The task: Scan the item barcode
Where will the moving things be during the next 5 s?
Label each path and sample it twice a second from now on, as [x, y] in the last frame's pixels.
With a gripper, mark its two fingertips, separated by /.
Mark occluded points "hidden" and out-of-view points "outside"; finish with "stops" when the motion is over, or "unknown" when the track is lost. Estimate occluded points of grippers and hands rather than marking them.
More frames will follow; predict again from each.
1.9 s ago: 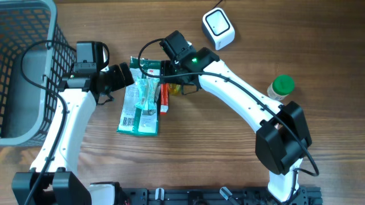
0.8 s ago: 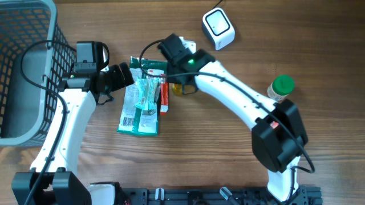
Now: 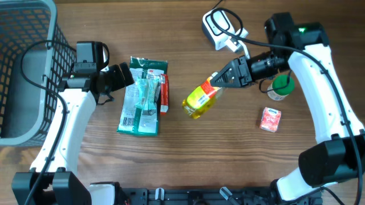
yellow liquid bottle: [202, 97] [185, 111] [182, 113] [177, 117] [177, 116] [201, 83] [212, 51] [218, 22] [221, 14] [257, 29] [264, 58]
robot's right gripper: [211, 84]/[214, 84] [190, 99]/[192, 98] [190, 99]/[192, 98] [186, 102]/[188, 100] [184, 102]/[186, 100] [202, 78]/[210, 77] [221, 30]/[232, 27] [206, 18]/[212, 12] [206, 19]/[211, 13] [246, 11]/[258, 6] [258, 60]/[267, 61]

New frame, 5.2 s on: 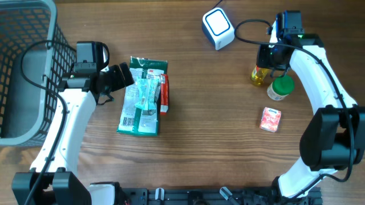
red stick packet: [164, 94] [164, 94] [164, 94] [164, 94] [164, 94] [164, 94] [164, 95] [165, 95] [166, 96] [172, 94] [179, 91]
robot's right gripper: [260, 61]/[269, 62] [258, 50]/[287, 54] [209, 50]/[221, 48] [161, 97]/[164, 97] [161, 101]/[163, 101] [167, 103]/[170, 103] [158, 99]/[160, 99] [156, 102]/[156, 102] [161, 105]/[162, 105] [176, 108]/[177, 108] [182, 101]/[182, 101]

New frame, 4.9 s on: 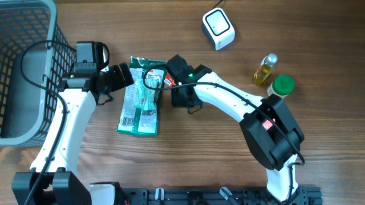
red stick packet: [179, 91] [180, 91] [180, 91] [180, 91] [180, 92] [185, 98] [188, 103] [189, 105] stops
robot's left gripper: [103, 85]/[129, 75] [103, 85]/[129, 75] [103, 85]/[129, 75] [103, 85]/[129, 75] [103, 85]/[129, 75] [103, 85]/[129, 75] [103, 85]/[129, 75] [103, 85]/[129, 75] [149, 79]/[149, 79] [182, 94]/[182, 94] [184, 96]/[184, 96]
robot's right gripper: [182, 102]/[182, 102] [195, 95]/[198, 95] [194, 90]/[194, 90] [187, 89]/[188, 89] [187, 94]/[187, 94] [192, 101]/[192, 101] [196, 106]/[199, 106] [193, 100]/[209, 102] [199, 99]/[215, 100] [205, 104]/[219, 106] [204, 109]/[218, 111]

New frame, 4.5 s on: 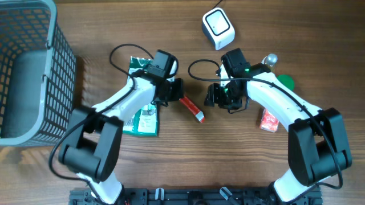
robot's left gripper: [182, 94]/[182, 94] [184, 96]/[184, 96] [185, 96]/[185, 96] [187, 95]/[187, 95] [187, 95]/[187, 95] [187, 95]/[187, 95] [187, 94]/[187, 94] [187, 94]/[187, 94] [187, 95]/[187, 95] [135, 57]/[137, 57] [98, 68]/[122, 54]
robot's right gripper: [205, 104]/[219, 106] [204, 109]/[218, 111] [202, 110]/[215, 112] [201, 110]/[214, 112] [198, 113]/[210, 114] [199, 112]/[211, 114] [195, 112]/[201, 114] [197, 112]/[199, 113] stops

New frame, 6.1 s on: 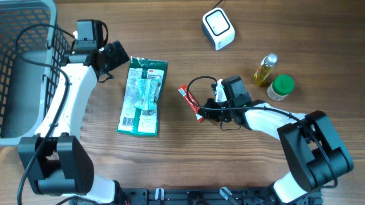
red stick packet: [191, 104] [191, 104] [191, 104] [191, 104] [191, 104] [190, 106] [186, 110] [183, 113] [183, 113] [185, 111] hidden
robot's right gripper: [199, 112]/[199, 112] [199, 112]/[199, 112] [199, 112]/[199, 112] [199, 112]/[199, 112] [199, 112]/[199, 112] [200, 114]/[200, 114] [199, 121]/[199, 121] [197, 124]/[197, 124] [197, 124]/[197, 124] [197, 124]/[197, 123] [212, 83]/[212, 83]

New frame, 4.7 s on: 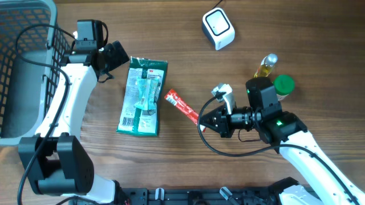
red stick packet: [186, 110] hidden hidden [219, 26] [222, 45] [231, 86] [235, 106] [238, 106] [241, 106] [244, 105] [247, 105]
robot's right gripper: [199, 121]/[199, 120] [216, 51]/[217, 51] [225, 28]/[226, 28] [220, 41]/[221, 40] [226, 48]/[226, 48] [233, 101]/[234, 101] [231, 107]/[237, 108] [226, 100]/[227, 100] [242, 107]/[242, 107] [203, 92]/[212, 94] [155, 90]/[168, 90]

